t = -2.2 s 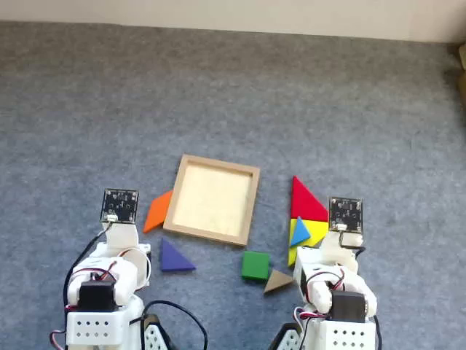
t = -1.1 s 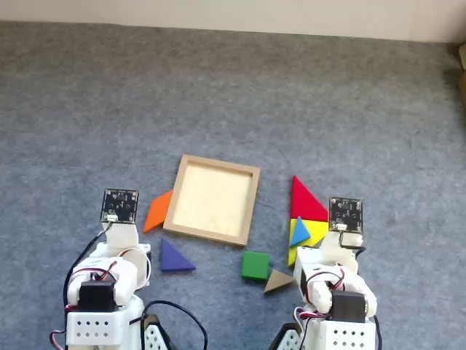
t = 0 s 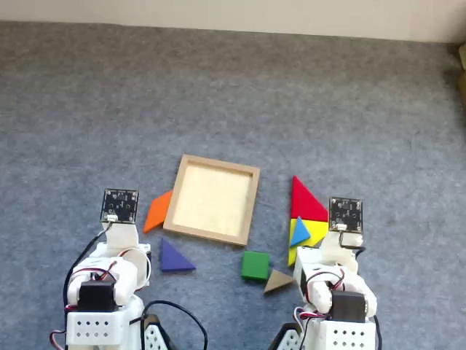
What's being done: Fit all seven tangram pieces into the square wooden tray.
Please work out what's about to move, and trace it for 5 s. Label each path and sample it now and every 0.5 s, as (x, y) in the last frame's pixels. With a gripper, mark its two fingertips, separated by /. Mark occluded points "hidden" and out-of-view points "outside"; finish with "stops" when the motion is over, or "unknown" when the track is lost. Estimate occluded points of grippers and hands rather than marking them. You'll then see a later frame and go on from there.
right gripper: (315, 252)/(322, 253) (317, 228)/(324, 228) (342, 197)/(349, 196) (323, 209)/(331, 209) (311, 214)/(323, 211) (300, 218)/(315, 213) (299, 221)/(321, 211) (299, 220)/(323, 211) (298, 204)/(324, 196) (294, 196)/(324, 188) (290, 201)/(321, 193)

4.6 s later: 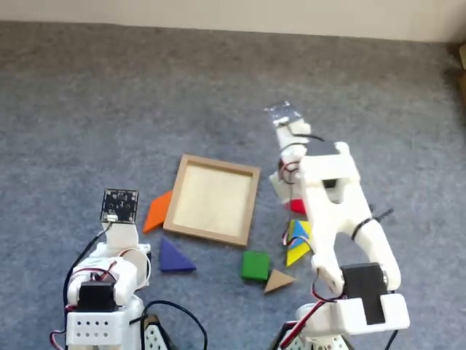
large red triangle: (308, 202) (308, 202) (308, 202) (308, 202) (307, 203) (307, 203) (306, 203) (305, 201) (303, 194) (285, 188) (258, 191)
right gripper: (293, 195)/(323, 187) (290, 202)/(320, 194) (291, 202)/(321, 194) (291, 203)/(321, 192) (291, 205)/(319, 194) (291, 207)/(318, 196) (291, 206)/(317, 195) (290, 203)/(316, 193) (289, 195)/(315, 186) (271, 189)/(297, 181) (243, 191)/(270, 185)

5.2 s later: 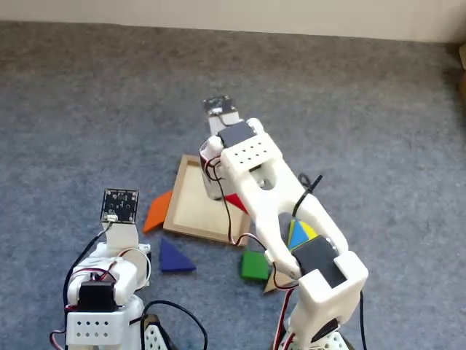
large red triangle: (247, 193) (242, 196) (238, 198) (239, 200) (241, 202) (247, 202) (259, 199) (272, 198) stops
square wooden tray: (212, 199) (212, 199) (212, 199) (213, 200) (215, 201) (221, 201) (234, 199) (247, 197) stops
right gripper: (232, 192)/(260, 187) (229, 192)/(256, 191) (225, 192)/(253, 195) (226, 194)/(254, 198) (229, 196)/(256, 199) (235, 196)/(262, 199) (247, 194)/(274, 195) (255, 193)/(288, 190) (251, 182)/(289, 179) (254, 203)/(291, 201) (267, 216)/(301, 216)

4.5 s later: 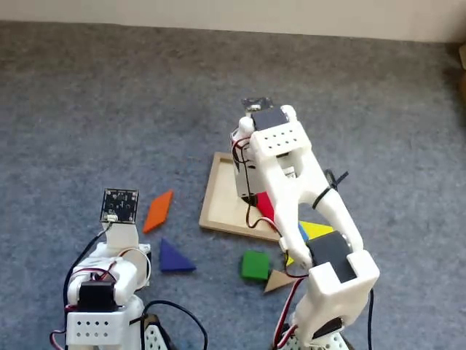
small light blue triangle: (298, 234) (298, 234) (298, 234) (298, 234) (298, 234) (297, 234) (293, 238) (292, 238) (292, 233) (277, 226) (259, 219)
right gripper: (254, 203)/(291, 201) (267, 216)/(301, 216) (281, 229)/(311, 231) (287, 234)/(315, 237) (287, 231)/(315, 235) (286, 233)/(311, 234) (286, 237)/(304, 236) (286, 239)/(302, 236) (286, 235)/(302, 230) (273, 229)/(286, 222) (257, 225)/(268, 214)

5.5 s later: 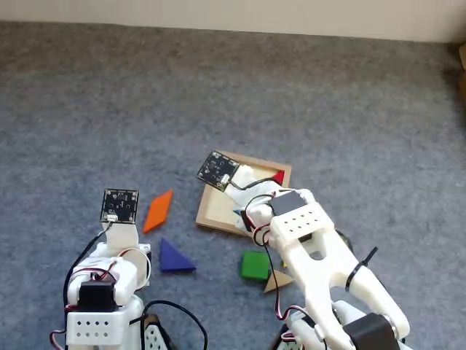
right gripper: (248, 222)/(256, 209) (249, 225)/(256, 212) (249, 225)/(256, 212) (247, 225)/(257, 211) (245, 224)/(257, 209) (241, 222)/(256, 208) (241, 220)/(256, 207) (242, 222)/(257, 208) (245, 228)/(262, 218) (249, 238)/(269, 232) (245, 247)/(268, 243)

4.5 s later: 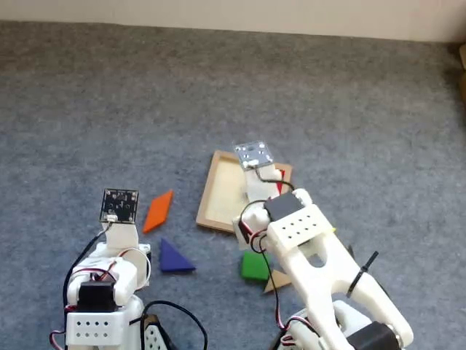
green square: (256, 265) (255, 266) (254, 267) (253, 269) (253, 270) (257, 274) (259, 277) (260, 281) (257, 276) hidden hidden
small brown triangle: (277, 281) (277, 281) (277, 281) (277, 281) (279, 282) (282, 284) hidden hidden hidden (286, 289) (286, 289)
right gripper: (249, 238)/(269, 232) (245, 247)/(268, 243) (241, 257)/(267, 253) (238, 265)/(267, 262) (238, 269)/(273, 263) (244, 278)/(280, 267) (245, 281)/(277, 271) (247, 284)/(274, 275) (244, 279)/(271, 270) (231, 230)/(258, 222) (229, 223)/(255, 215)

